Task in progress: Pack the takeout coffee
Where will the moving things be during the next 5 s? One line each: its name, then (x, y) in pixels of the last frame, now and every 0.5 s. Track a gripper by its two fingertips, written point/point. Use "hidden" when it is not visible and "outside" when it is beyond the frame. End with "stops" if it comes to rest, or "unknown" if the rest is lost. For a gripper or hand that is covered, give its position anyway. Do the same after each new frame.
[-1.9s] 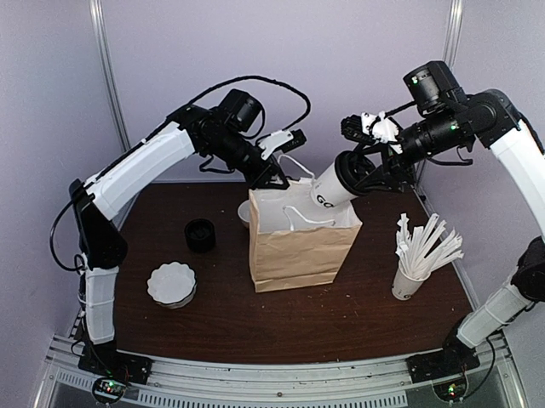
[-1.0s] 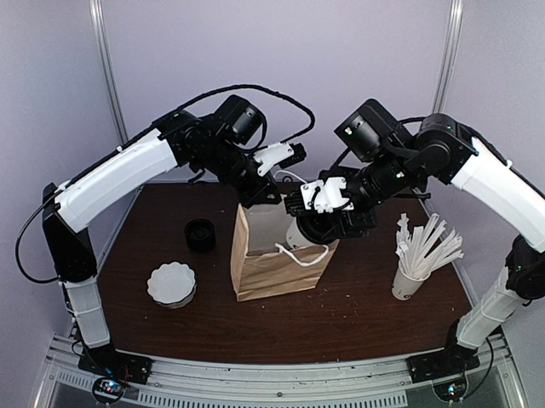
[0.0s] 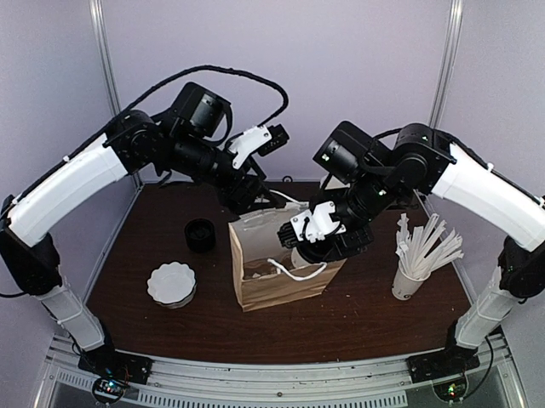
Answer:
brown paper bag: (285, 258) (289, 266) (293, 274) (296, 282) (296, 282) (296, 279) (296, 281) (293, 271) (294, 267) (298, 269) (300, 269)
white coffee cup with black lid: (311, 250) (309, 256) (308, 261) (307, 267) (302, 268) (298, 267) hidden hidden hidden hidden hidden
robot's left gripper: (264, 179)/(276, 204) (240, 182)/(259, 201) (255, 216)/(272, 229) (265, 219)/(278, 230) (266, 220)/(279, 231) (266, 220)/(279, 231) (267, 221)/(279, 231) (267, 220)/(279, 231) (265, 216)/(277, 227) stops
robot's right gripper: (325, 258)/(311, 225) (338, 291)/(318, 261) (322, 274)/(306, 242) (323, 282)/(305, 253) (318, 280)/(300, 252) (316, 282)/(298, 254) (316, 285)/(298, 258) (307, 275)/(294, 248) (309, 285)/(299, 260) (317, 290)/(309, 265) (318, 293)/(309, 268)

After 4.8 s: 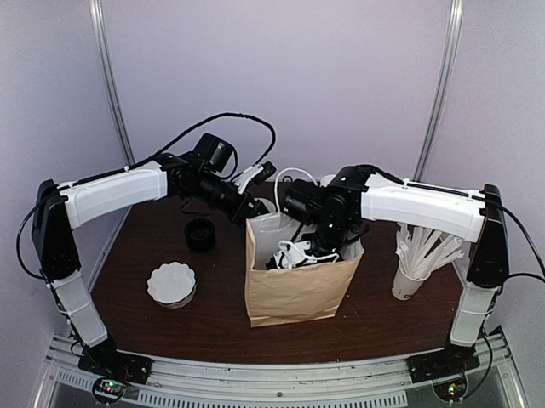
brown paper bag: (300, 269) (300, 269) (299, 268) (298, 268) (299, 269) (300, 268) (300, 268) (300, 268) (294, 265) (287, 261) (287, 273)
robot's left gripper: (263, 215)/(275, 226) (258, 210)/(271, 221) (257, 209)/(270, 220) (251, 202)/(264, 214) (249, 205)/(261, 218) (239, 187)/(250, 203) (254, 191)/(261, 204) (270, 206)/(273, 210) (274, 205)/(274, 205) (271, 213)/(271, 213) (264, 241)/(264, 242)
robot's right gripper: (318, 292)/(310, 267) (317, 293)/(309, 269) (317, 293)/(309, 269) (312, 283)/(304, 255) (312, 274)/(301, 238) (312, 253)/(301, 212) (338, 220)/(327, 175) (412, 190)/(414, 153) (423, 203)/(425, 169) (422, 206)/(425, 172) (420, 213)/(422, 180)

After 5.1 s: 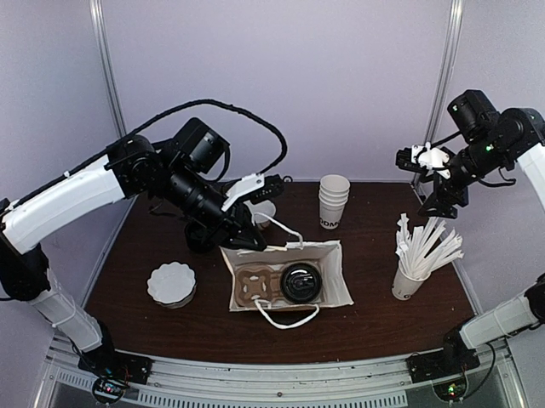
brown paper bag: (287, 276) (287, 286) (291, 297) (288, 303) (289, 283) (290, 269) stops
white coffee cup with black lid: (301, 282) (301, 293) (304, 300) (305, 308) (304, 292) hidden hidden hidden hidden hidden hidden
brown cardboard cup carrier: (276, 285) (277, 288) (279, 291) (282, 298) hidden hidden hidden hidden hidden hidden hidden
robot's left gripper: (264, 247)/(264, 247) (267, 253)/(267, 253) (269, 253)/(269, 253) (269, 265)/(269, 265) (272, 246)/(272, 247) (268, 214)/(273, 225) (253, 185)/(265, 212) (236, 165)/(250, 195) (233, 170)/(246, 201) (232, 176)/(245, 206) (232, 177)/(244, 206)
robot's right gripper: (420, 214)/(422, 181) (419, 219)/(421, 187) (424, 233)/(424, 200) (426, 238)/(425, 205) (427, 242)/(425, 209) (431, 248)/(429, 219) (434, 255)/(434, 229) (436, 268)/(438, 249) (439, 249)/(439, 249) (432, 259)/(434, 242) (427, 247)/(427, 247)

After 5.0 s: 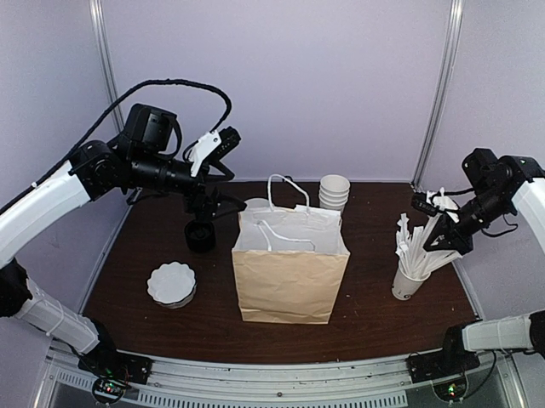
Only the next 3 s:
white paper-wrapped straw: (420, 250) (428, 234) (439, 162) (395, 157) (352, 155) (306, 200) (299, 246)
robot's left gripper: (232, 177)/(245, 206) (232, 177)/(244, 206) (227, 173)/(241, 201) (202, 160)/(222, 185) (195, 158)/(216, 180) (196, 159)/(217, 181) (197, 166)/(218, 187)
robot's right gripper: (426, 248)/(426, 248) (445, 196)/(445, 196) (459, 135)/(459, 135) (411, 93)/(411, 93) (390, 110)/(390, 110) (325, 159)/(325, 159) (272, 201)/(269, 174)

